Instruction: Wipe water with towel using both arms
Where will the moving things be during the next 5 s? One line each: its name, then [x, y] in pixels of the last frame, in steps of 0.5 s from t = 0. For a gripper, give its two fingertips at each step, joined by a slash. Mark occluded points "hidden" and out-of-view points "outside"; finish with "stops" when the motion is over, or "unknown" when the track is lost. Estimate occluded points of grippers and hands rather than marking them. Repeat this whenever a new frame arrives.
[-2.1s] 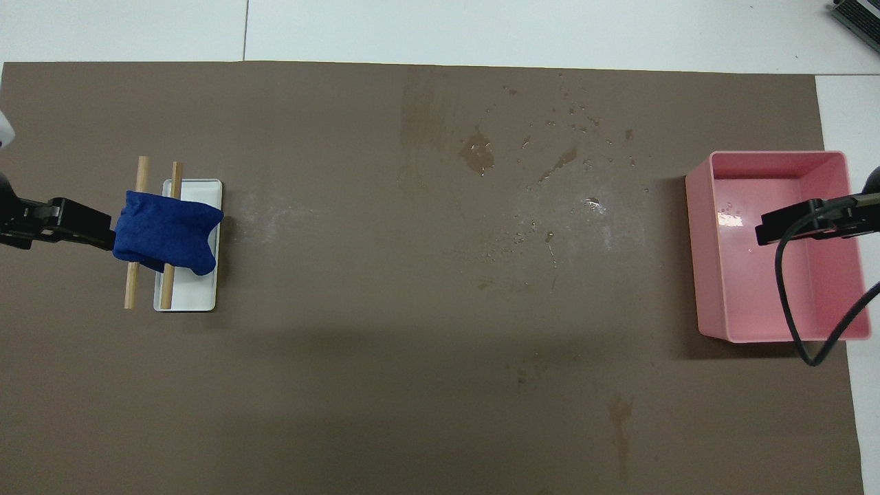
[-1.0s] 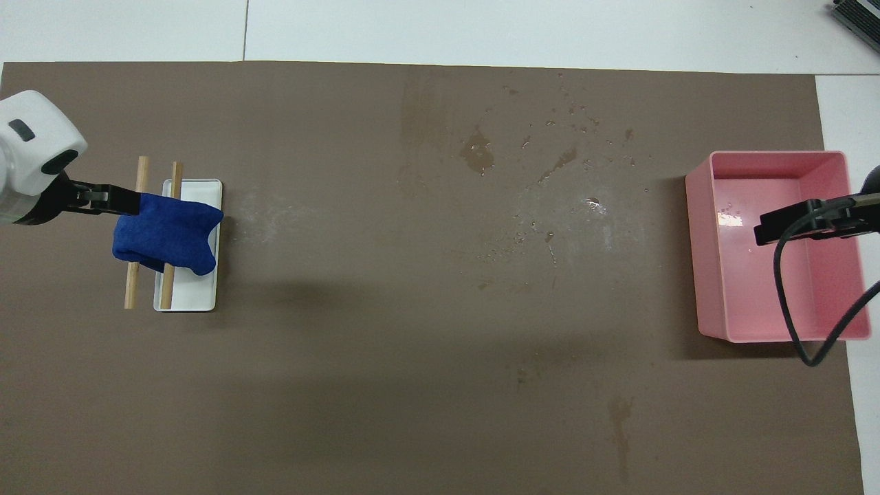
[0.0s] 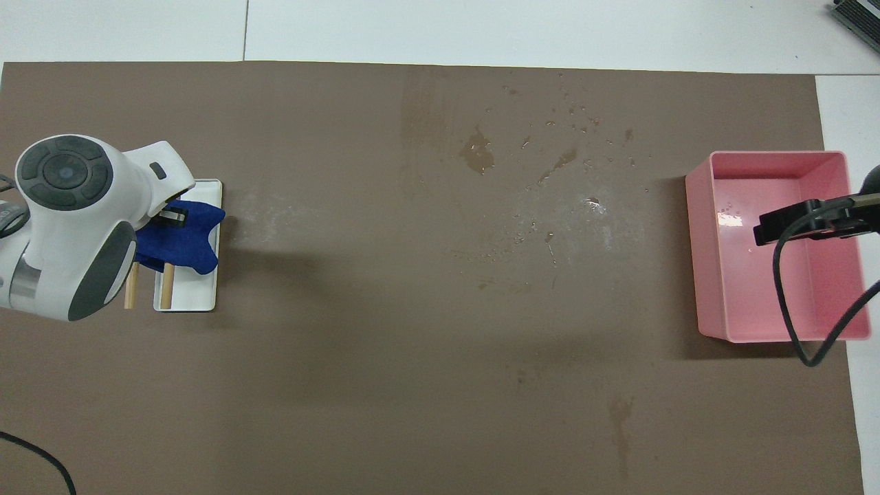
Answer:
blue towel: [168, 231] [172, 231] [177, 233] [237, 235] [369, 218] [446, 217] [491, 236] [492, 233] [494, 223] [496, 218] [513, 211]
robot's left gripper: [164, 216]/[117, 207] [137, 212]/[130, 210] [132, 219]/[126, 219] [213, 213]/[209, 217] [349, 184]/[349, 190] [412, 184]/[413, 190] [471, 208]/[471, 215] [477, 191]/[478, 198] [487, 185]/[489, 192] [475, 170]/[482, 209] [405, 154]/[380, 216]
robot's right gripper: [840, 229]/[761, 236] [840, 229]/[761, 236] [837, 230]/[759, 236] [800, 233]/[728, 237] [659, 244]/[606, 209] [534, 250]/[508, 189] [501, 220]/[490, 155] [488, 221]/[478, 165] [480, 197]/[478, 186] [482, 197]/[479, 188] [501, 197]/[495, 192]

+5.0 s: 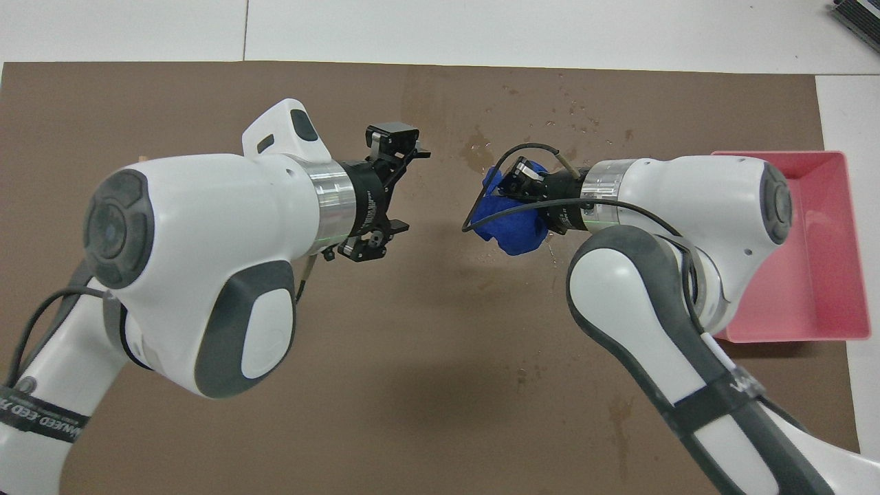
blue towel: [514, 213] [497, 191] [493, 167] [483, 132] [483, 119] [492, 114] [516, 115] [561, 124] [583, 160] [557, 190] [529, 195]
robot's left gripper: [415, 152]/[395, 218] [299, 185]/[235, 202] [145, 220]/[70, 220] [123, 226]/[48, 224] [122, 228]/[46, 227] [124, 235]/[49, 233] stops
robot's right gripper: [500, 199]/[495, 193] [482, 181]/[475, 178] [480, 154]/[474, 153] [469, 122]/[462, 120] [468, 109]/[461, 107] [491, 104]/[484, 104] [528, 101]/[521, 104] [563, 120]/[556, 123] [578, 162]/[571, 165] [524, 204]/[516, 205] [511, 192]/[504, 193]

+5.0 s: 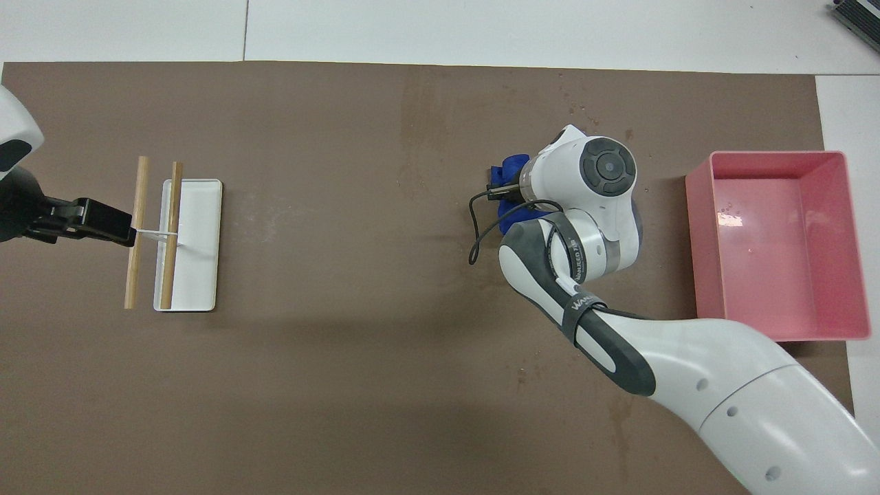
blue towel: [528, 195] [590, 177] [694, 194] [795, 216] [764, 239] [744, 260] stops
robot's right gripper: [513, 190]/[505, 191] [572, 173]/[564, 176] [704, 194]/[695, 199] [815, 219]/[807, 225] [797, 223]/[777, 238] outside/[837, 254] outside/[812, 256] [818, 200]/[746, 224] [804, 217]/[735, 241] [810, 230]/[740, 253] [833, 231]/[762, 251]

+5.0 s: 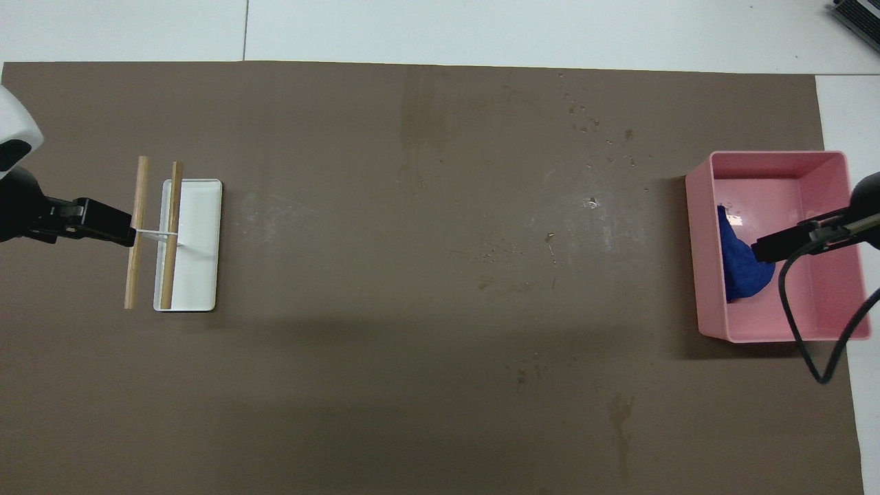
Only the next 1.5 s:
robot's right gripper: [828, 233]/[757, 253] [844, 225]/[773, 244] stops

